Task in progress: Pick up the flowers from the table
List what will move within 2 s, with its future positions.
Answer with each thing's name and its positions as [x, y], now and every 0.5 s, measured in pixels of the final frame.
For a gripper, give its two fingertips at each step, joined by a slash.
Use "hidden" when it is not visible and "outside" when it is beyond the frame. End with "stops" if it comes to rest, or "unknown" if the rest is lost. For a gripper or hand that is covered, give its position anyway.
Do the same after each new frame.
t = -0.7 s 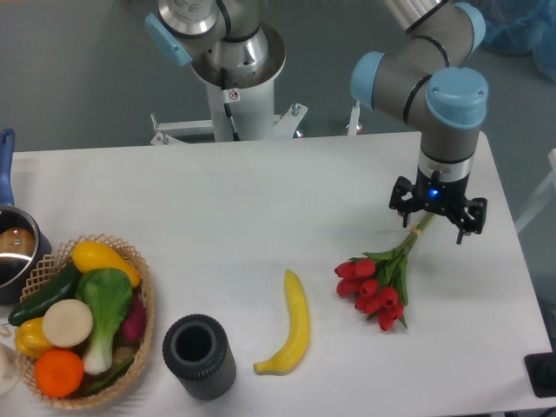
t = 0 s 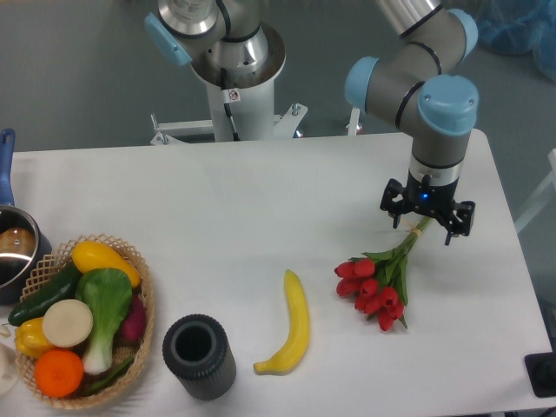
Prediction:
bunch of red tulips: [389, 268] [389, 268] [389, 268] [398, 263] [419, 254]
gripper: [446, 240]/[398, 225] [425, 253]/[381, 236] [409, 270]/[368, 250] [396, 265]/[390, 261] [421, 247]/[421, 247]

